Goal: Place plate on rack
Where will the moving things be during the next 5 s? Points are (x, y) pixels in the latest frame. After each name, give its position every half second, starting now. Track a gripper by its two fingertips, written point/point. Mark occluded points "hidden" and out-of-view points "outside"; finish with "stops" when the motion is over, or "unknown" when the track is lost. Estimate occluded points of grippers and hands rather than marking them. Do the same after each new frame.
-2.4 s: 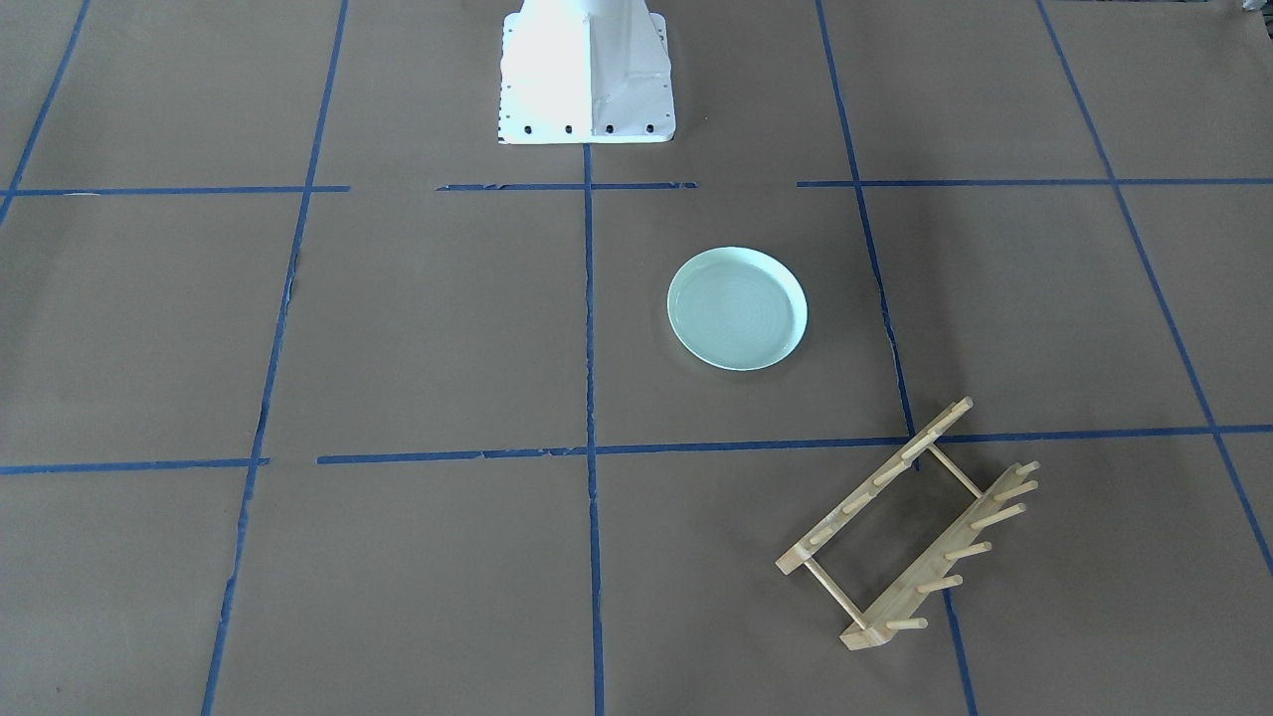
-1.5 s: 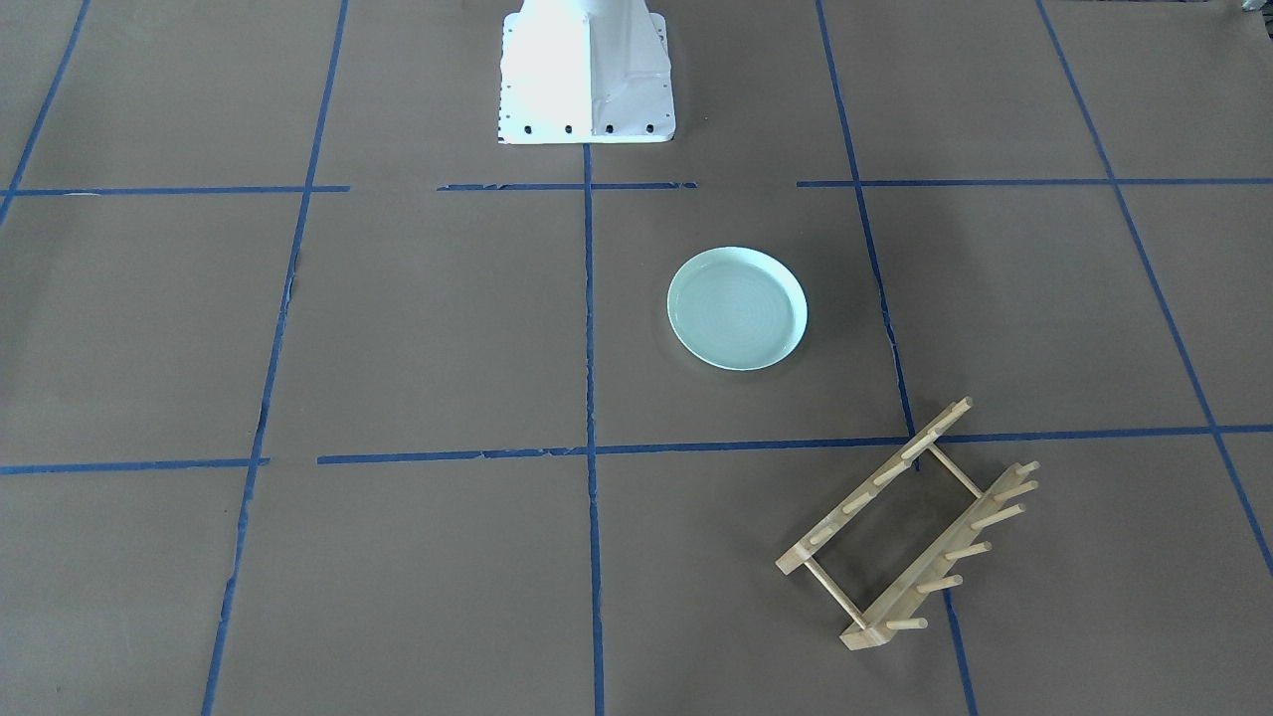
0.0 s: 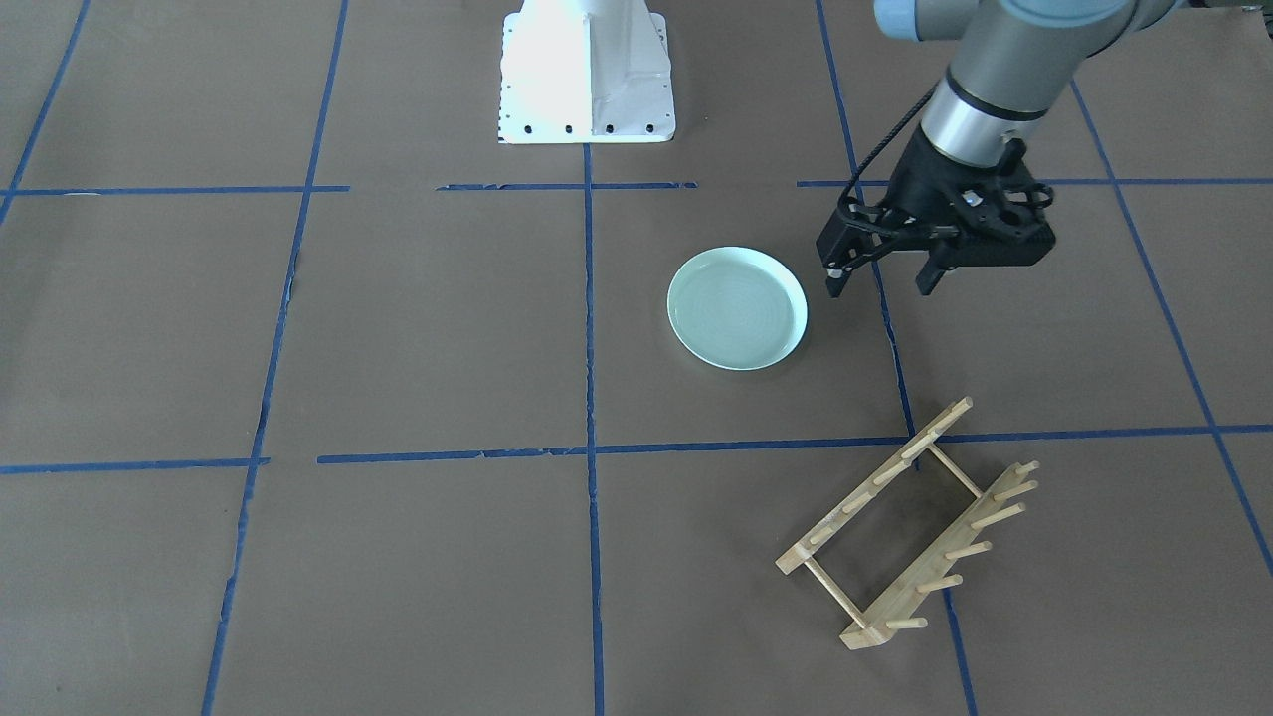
light blue plate: (736, 308) (736, 308) (736, 308) (736, 308) (736, 308) (741, 306) (776, 291) (811, 276) (845, 284) (867, 320) (879, 358)
robot's left gripper: (924, 293)/(840, 293) (784, 300)/(709, 307) (728, 306)/(659, 311) (709, 305)/(644, 310) (705, 311)/(645, 316) (687, 316)/(659, 318) (676, 316)/(672, 316) (710, 276)/(707, 276) (783, 258)/(781, 258) (794, 296)/(791, 296) (835, 312)/(833, 312)

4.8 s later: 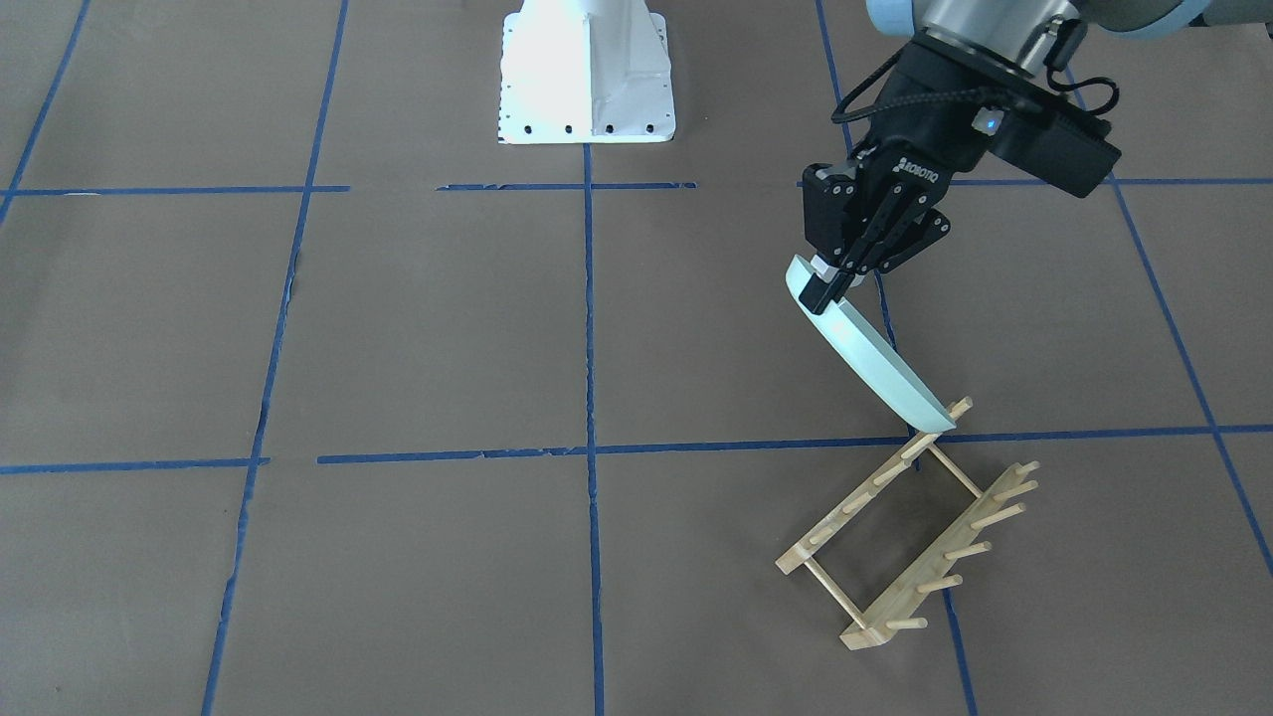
light blue plate: (869, 346) (899, 385) (957, 441) (998, 492) (987, 525) (960, 535) (944, 539) (937, 543) (929, 547) (919, 552) (906, 556)
robot's left gripper: (821, 311)/(819, 311) (877, 333)/(876, 332) (991, 394)/(992, 392) (1026, 448)/(1027, 446) (1010, 499)/(1011, 499) (969, 504)/(970, 504) (960, 514)/(960, 514) (941, 522)/(942, 522) (935, 528)/(935, 528) (938, 533)/(938, 529) (968, 530)/(952, 511)

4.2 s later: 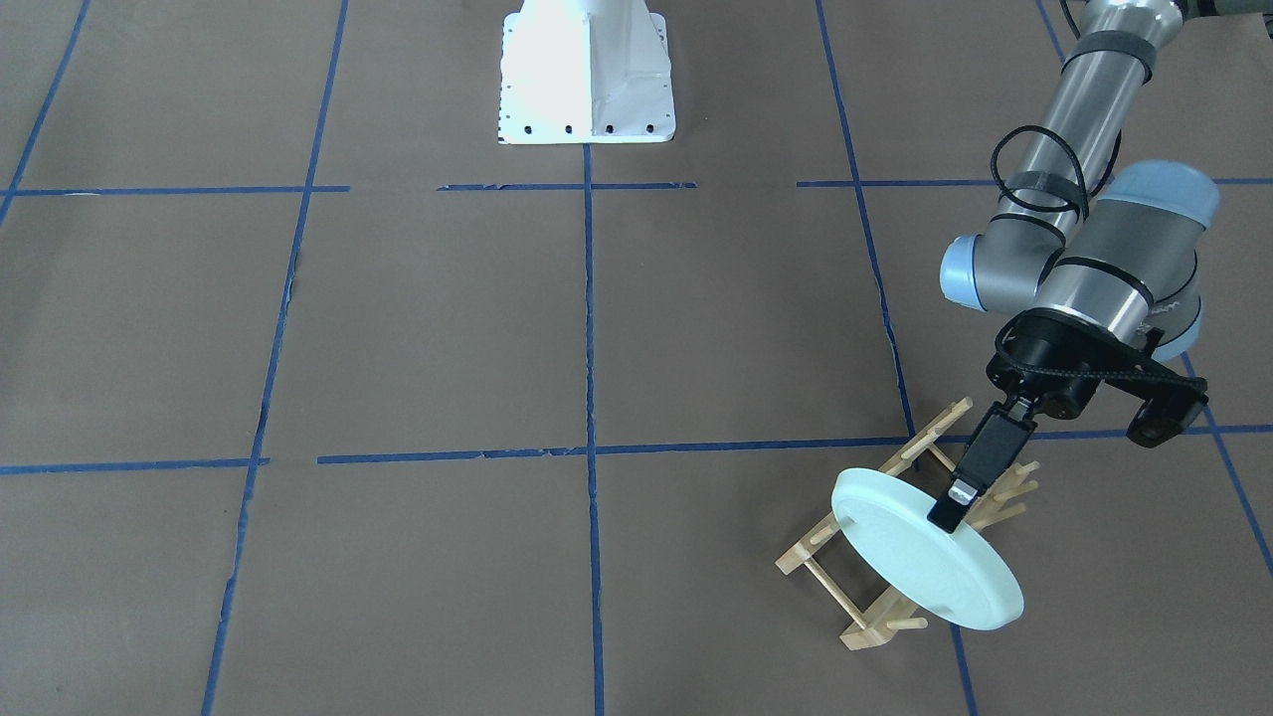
light blue plate: (927, 549) (914, 553) (902, 558) stops
robot's left gripper: (935, 530)/(935, 530) (942, 534)/(942, 527) (990, 527)/(966, 508) (1113, 479)/(1055, 458) outside/(1185, 400) outside/(1255, 355) outside outside outside outside outside

